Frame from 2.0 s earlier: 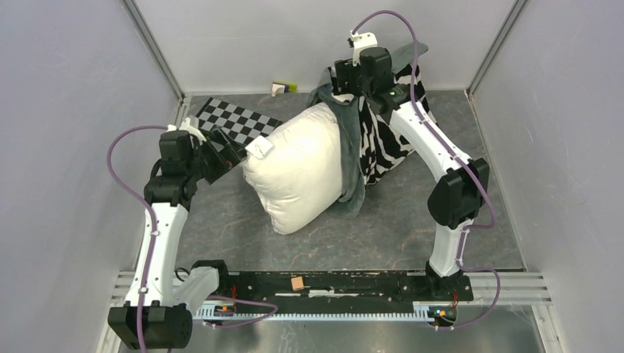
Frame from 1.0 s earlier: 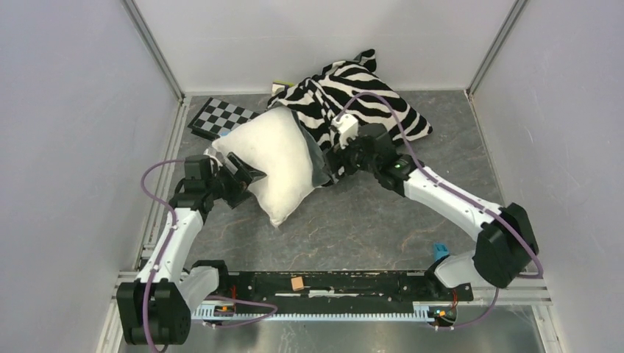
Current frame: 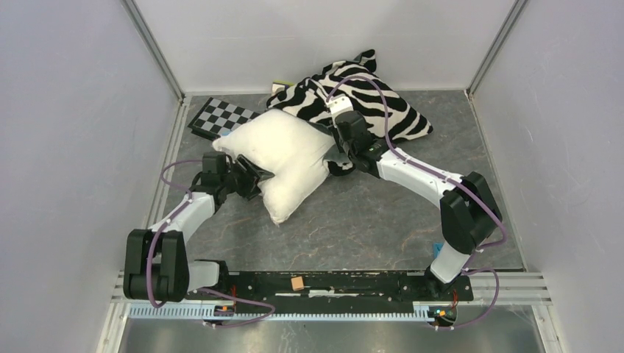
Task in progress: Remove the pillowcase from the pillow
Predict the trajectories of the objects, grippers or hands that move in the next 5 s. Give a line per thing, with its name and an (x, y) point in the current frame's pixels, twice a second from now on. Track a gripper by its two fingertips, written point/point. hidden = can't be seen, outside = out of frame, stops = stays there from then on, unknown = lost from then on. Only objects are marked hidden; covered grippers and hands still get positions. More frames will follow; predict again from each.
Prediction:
white pillow: (279, 160) (281, 160) (286, 166) (281, 174) (280, 175) (278, 176) (278, 176) (278, 176) (277, 176) (270, 184) (264, 190)
zebra-striped pillowcase: (351, 107) (355, 111) (370, 135) (357, 144) (358, 146) (357, 147) (357, 147) (357, 147) (359, 149) (372, 160) (376, 174)
robot's left gripper: (265, 187)/(272, 175) (270, 178)/(271, 177) (243, 173)/(244, 172) (228, 183)/(228, 182) (227, 185)/(228, 183) (226, 185)/(227, 184) (226, 185)/(227, 183) (226, 185)/(227, 183) (226, 184)/(226, 183) (218, 187)/(218, 186) (200, 191)/(201, 190)
robot's right gripper: (343, 135)/(346, 133) (345, 156)/(345, 156) (385, 153)/(385, 153) (376, 164)/(404, 156) (397, 158)/(425, 157) (371, 153)/(392, 142) (409, 148)/(435, 154) (416, 176)/(433, 189) (408, 185)/(415, 193) (453, 160)/(453, 160) (497, 178)/(497, 178)

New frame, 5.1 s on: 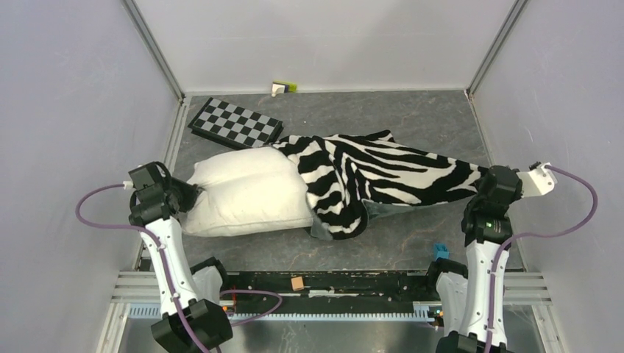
white pillow: (262, 191) (257, 198) (257, 207) (257, 210) (257, 210) (261, 209) (264, 208) (265, 207) (268, 198) (269, 179) (272, 191)
zebra-striped pillowcase: (375, 178) (355, 186) (352, 196) (351, 197) (361, 198) (372, 204) (372, 205) (372, 206) (375, 200) (389, 177) (397, 186)
robot's left gripper: (199, 191)/(199, 189) (210, 164)/(228, 144) (243, 186)/(263, 171) (242, 186)/(260, 169) (242, 186)/(261, 170) (239, 186)/(259, 170) (209, 173)/(234, 159) (228, 200)/(247, 183) (242, 179)/(242, 179) (210, 166)/(210, 166) (206, 178)/(206, 178)
robot's right gripper: (497, 177)/(497, 177) (432, 132)/(456, 139) (365, 160)/(384, 156) (376, 149)/(376, 149) (454, 143)/(454, 143) (476, 123)/(498, 137) (385, 143)/(406, 138) (373, 166)/(380, 163) (394, 156)/(394, 156) (445, 140)/(445, 140) (461, 144)/(461, 144)

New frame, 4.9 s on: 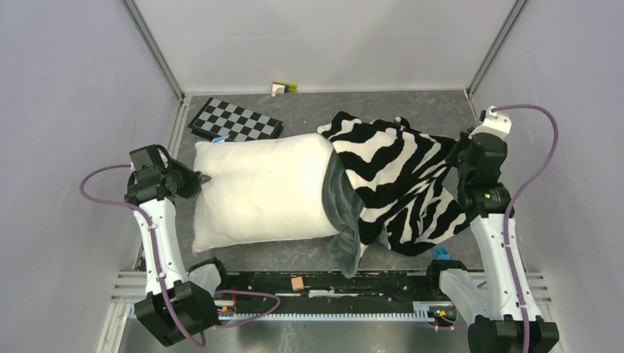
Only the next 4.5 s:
white pillow: (272, 191) (270, 192) (245, 179) (256, 175) (263, 177) (259, 176) (256, 174) (241, 164) stops
zebra-striped pillowcase: (396, 186) (407, 189) (453, 190) (450, 171) (432, 162) stops
small blue block: (441, 252) (441, 252) hidden (471, 268) (471, 268) hidden hidden hidden hidden hidden
robot's left gripper: (206, 178)/(206, 178) (193, 188)/(193, 188) (159, 161)/(159, 161) (173, 147)/(187, 124) (223, 147)/(246, 132) (231, 177)/(255, 167) (236, 165)/(262, 162) (217, 152)/(243, 149) stops
robot's right gripper: (460, 143)/(460, 143) (485, 156)/(485, 156) (507, 119)/(507, 119) (447, 71)/(477, 78) (423, 131)/(451, 130) (416, 160)/(443, 161) (414, 180)/(441, 180) (417, 171)/(445, 170) stops

